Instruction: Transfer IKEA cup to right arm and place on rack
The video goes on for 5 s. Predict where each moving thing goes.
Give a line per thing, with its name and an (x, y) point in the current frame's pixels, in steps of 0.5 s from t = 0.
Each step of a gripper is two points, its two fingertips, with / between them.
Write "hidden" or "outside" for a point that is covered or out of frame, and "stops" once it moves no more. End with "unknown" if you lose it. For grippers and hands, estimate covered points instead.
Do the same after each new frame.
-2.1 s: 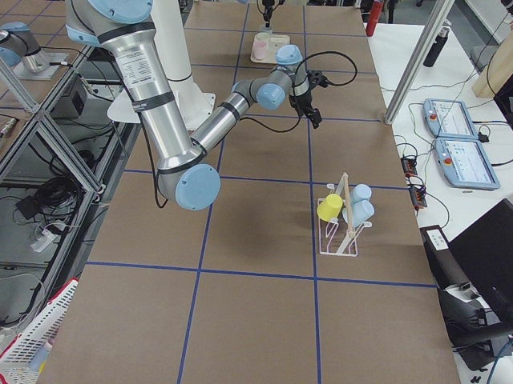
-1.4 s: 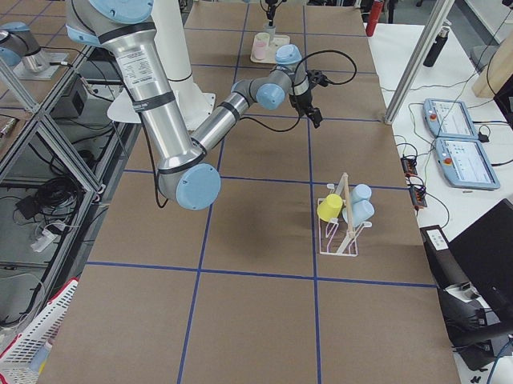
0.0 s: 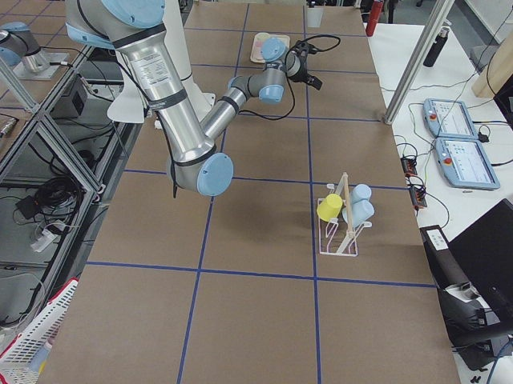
grey cup: (314, 17) (311, 13) (304, 15) (297, 17) (293, 21) (290, 27) (289, 28) (288, 30) (287, 33) stops
robot's left gripper: (311, 11)/(311, 11) (306, 7)/(306, 7) (295, 10)/(295, 10) (292, 11)/(292, 11) (288, 18)/(289, 18) (286, 22)/(286, 22) (284, 23)/(284, 23) (284, 24)/(284, 24) (282, 28)/(283, 28) stops
robot's right gripper: (302, 81)/(319, 88) (297, 67)/(313, 73) (287, 54)/(304, 60) (278, 50)/(294, 54) (276, 47)/(292, 51) (276, 42)/(292, 46) (276, 41)/(292, 44) (276, 41)/(293, 44) stops

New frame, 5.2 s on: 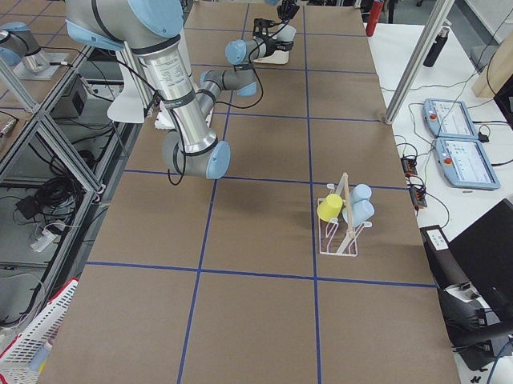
grey cup: (285, 36) (285, 38) (293, 46) (306, 58) (319, 74) (333, 115) (347, 156) (350, 189) (346, 202) (340, 208) (335, 214)
robot's left gripper: (282, 31)/(282, 31) (281, 27)/(290, 25) (290, 19)/(300, 16) (301, 16)/(307, 14) (301, 15)/(302, 17) (298, 11)/(298, 13) stops
robot's right gripper: (280, 41)/(292, 43) (280, 44)/(292, 46) (281, 47)/(293, 48) (293, 60)/(305, 60) (313, 83)/(327, 80) (334, 121)/(351, 113) (344, 169)/(362, 157) (348, 204)/(365, 190) (341, 214)/(357, 201) (336, 221)/(352, 209) (333, 222)/(348, 211)

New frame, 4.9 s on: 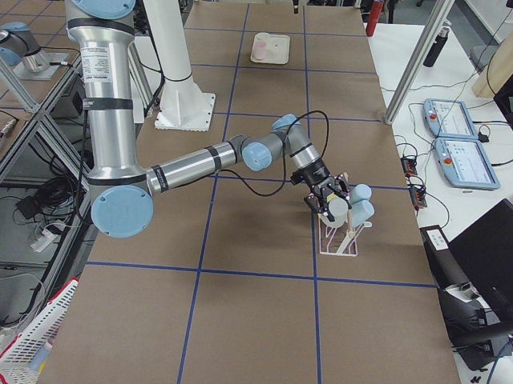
grey cup: (335, 213) (336, 216) (335, 218) (334, 220) (332, 222) (331, 223) stops
robot's left gripper: (296, 12)/(295, 14) (296, 12)/(295, 14) (296, 12)/(296, 14) (296, 13)/(296, 14) (296, 13)/(296, 14) (296, 13)/(296, 14) (296, 13)/(296, 14) (297, 12)/(296, 14) (294, 13)/(294, 17) (281, 17)/(280, 23) (270, 20)/(267, 27)
robot's right gripper: (334, 221)/(349, 210) (333, 224)/(347, 213) (336, 225)/(349, 214) (334, 227)/(348, 217) (333, 229)/(346, 219) (333, 228)/(347, 218) (332, 223)/(350, 209) (335, 204)/(356, 189) (325, 180)/(350, 169) (317, 151)/(340, 153) (315, 124)/(333, 133)

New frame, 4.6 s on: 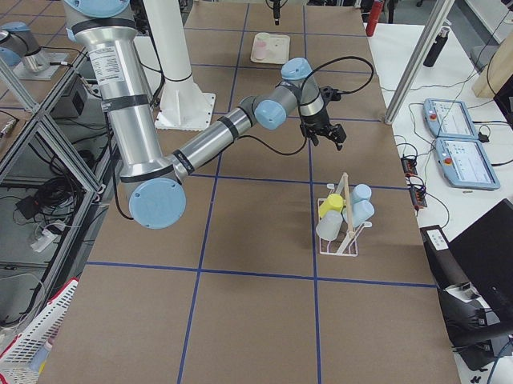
cream cup: (263, 41) (263, 41) (263, 41) (266, 39) (273, 35) (279, 32) (289, 27) (299, 23) (298, 22) (297, 22) (292, 26)
robot's left gripper: (278, 18)/(277, 24) (269, 20)/(266, 28) (266, 26)/(263, 33) (266, 33)/(264, 37) (265, 36)/(265, 36) (277, 26)/(277, 26) (291, 23)/(291, 24) (295, 19)/(296, 19) (297, 14)/(298, 14) (291, 20)/(292, 20) (284, 26)/(284, 26)
robot's right gripper: (317, 145)/(339, 149) (313, 121)/(330, 132) (305, 116)/(320, 129) (305, 116)/(320, 129) (305, 116)/(320, 129) (305, 112)/(321, 125) (306, 93)/(323, 104) (303, 76)/(321, 85) (292, 62)/(310, 67) (283, 54)/(300, 59) (281, 47)/(298, 52)

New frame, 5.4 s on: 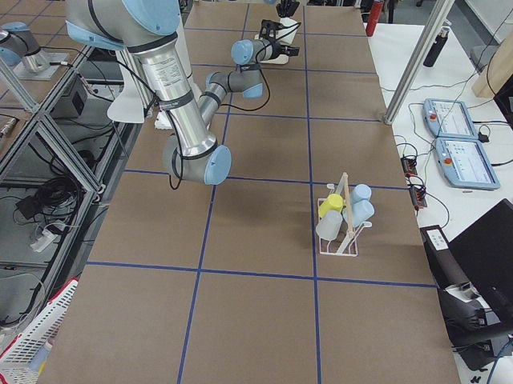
cream cup: (288, 30) (287, 32) (287, 34) (287, 35) (287, 36) (287, 37) (288, 39) (291, 43) (302, 63) (314, 90) (323, 116)
robot's left gripper: (283, 29)/(283, 29) (283, 33)/(283, 33) (282, 33)/(282, 33) (282, 33)/(283, 33) (283, 34)/(283, 34) (283, 34)/(284, 34) (281, 30)/(290, 27) (288, 25)/(297, 22) (297, 20)/(302, 17) (299, 15)/(300, 16) (300, 6)/(299, 9)
robot's right gripper: (281, 44)/(298, 49) (280, 44)/(298, 47) (280, 44)/(297, 46) (279, 44)/(295, 46) (279, 43)/(295, 45) (280, 43)/(294, 44) (282, 48)/(294, 49) (285, 54)/(298, 53) (296, 74)/(309, 71) (310, 102)/(326, 94) (319, 128)/(336, 119)

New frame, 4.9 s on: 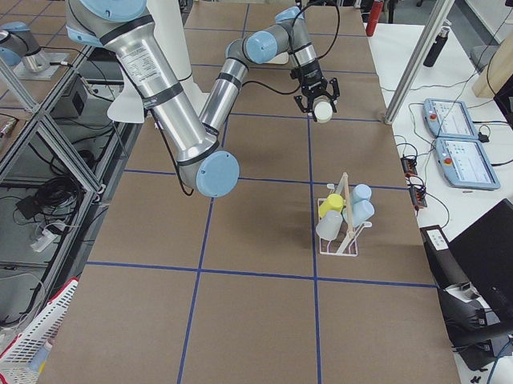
cream cup: (322, 110) (325, 135) (328, 151) (330, 160) (333, 169) (334, 175) (334, 179) (334, 182) (331, 185) (327, 188) (323, 190)
robot's right gripper: (317, 121)/(334, 113) (323, 145)/(340, 138) (322, 162)/(338, 156) (325, 172)/(340, 166) (331, 176)/(346, 170) (334, 179)/(348, 173) (334, 183)/(348, 178) (333, 187)/(347, 181) (338, 189)/(352, 183) (336, 188)/(354, 179) (336, 187)/(354, 179)

